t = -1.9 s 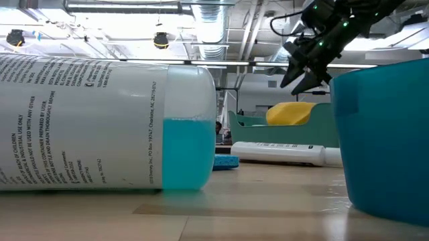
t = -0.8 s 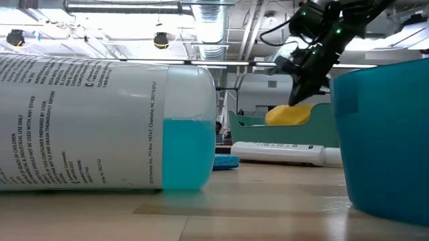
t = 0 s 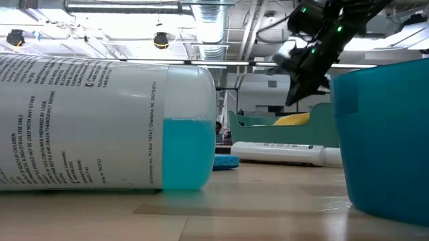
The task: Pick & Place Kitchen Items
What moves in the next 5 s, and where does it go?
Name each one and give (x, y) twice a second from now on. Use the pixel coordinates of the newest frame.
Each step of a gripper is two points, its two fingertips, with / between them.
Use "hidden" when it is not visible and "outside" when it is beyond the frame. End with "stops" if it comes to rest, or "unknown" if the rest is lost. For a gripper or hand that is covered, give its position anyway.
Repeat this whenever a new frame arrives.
robot's left gripper: outside outside outside outside outside (167, 55)/(183, 44) (171, 93)/(189, 86) (162, 125)/(178, 120) (166, 143)/(179, 136) (167, 145)/(177, 138) (167, 146)/(176, 140)
robot's right gripper: (286, 105)/(286, 105) (290, 33)/(290, 33) (299, 10)/(299, 10) (298, 6)/(300, 12) (297, 0)/(302, 19) outside/(301, 16) outside/(305, 11) outside/(313, 7) stops

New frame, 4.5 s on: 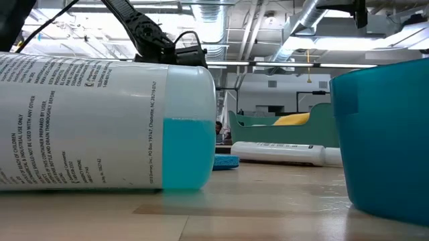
robot's left gripper: (167, 145)/(177, 138) (167, 146)/(176, 140) (165, 153)/(175, 147) (167, 154)/(171, 151) (179, 145)/(179, 145) (170, 109)/(171, 109) (131, 84)/(131, 84) (94, 77)/(94, 77) (67, 72)/(67, 72) (50, 98)/(51, 98) (50, 113)/(50, 113)
robot's right gripper: outside/(315, 8) outside/(315, 8) outside/(315, 8) outside/(315, 12) outside/(316, 12) outside/(316, 13) outside/(317, 14) outside/(317, 14) outside/(317, 14) outside/(316, 14) (311, 1)/(315, 17)

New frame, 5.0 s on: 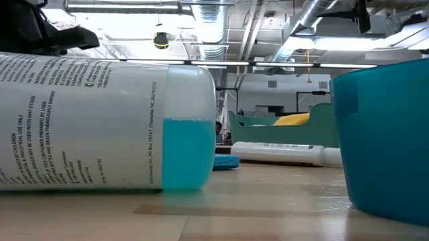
robot's left gripper: (50, 113)/(50, 113) (52, 114)/(52, 114) (52, 114)/(53, 114) (56, 114)/(61, 112) (50, 115)/(65, 111) (10, 118)/(22, 116) (2, 118)/(2, 118) outside outside (61, 75)/(63, 74) (95, 30)/(96, 27)

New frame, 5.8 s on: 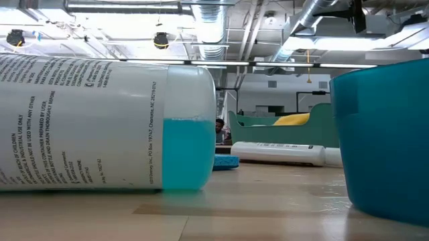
robot's left gripper: outside outside (181, 89)/(189, 73) (188, 129)/(198, 115) (182, 152)/(191, 143) (183, 155)/(192, 147) (182, 155)/(191, 147) (178, 166)/(186, 158) (183, 167)/(190, 159) (182, 168)/(186, 162) (186, 166)/(186, 165)

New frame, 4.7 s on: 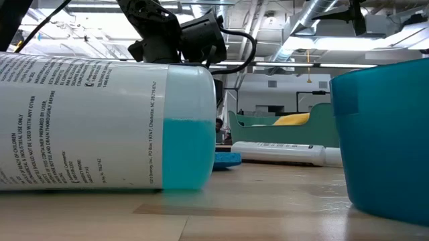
blue sponge: (217, 160) (218, 158) (221, 156) (223, 152) (225, 148) (227, 144) hidden hidden hidden hidden hidden
robot's left gripper: (183, 167)/(185, 165) (190, 165)/(190, 165) (197, 156)/(197, 156) (198, 155)/(198, 155) (211, 147)/(211, 147) (211, 149)/(211, 149) (208, 148)/(208, 148) (189, 137)/(189, 137) (174, 118)/(174, 118) (161, 120)/(161, 120) (141, 115)/(141, 115)
robot's right gripper: (306, 3)/(310, 20) (306, 3)/(310, 20) (305, 3)/(310, 19) (305, 3)/(310, 19) (304, 7)/(309, 23) (307, 16)/(312, 31) (306, 15)/(312, 30) (307, 12)/(311, 28) (304, 6)/(308, 23) stops

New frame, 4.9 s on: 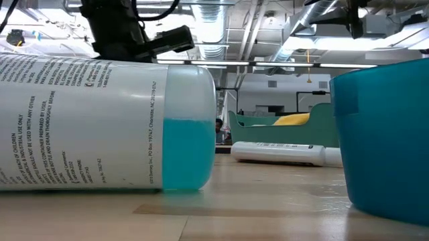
robot's left gripper: (147, 118)/(147, 118) (124, 96)/(124, 96) (81, 93)/(81, 93) (63, 90)/(63, 90) (49, 93)/(49, 93) (47, 95)/(47, 95) (44, 101)/(44, 101) (47, 108)/(47, 108) (46, 109)/(46, 109) (48, 109)/(48, 109) (47, 120)/(47, 120)
robot's right gripper: (303, 7)/(308, 24) (300, 11)/(305, 27) (298, 13)/(303, 29) (299, 14)/(304, 29) (299, 14)/(304, 29) (296, 17)/(302, 32) stops

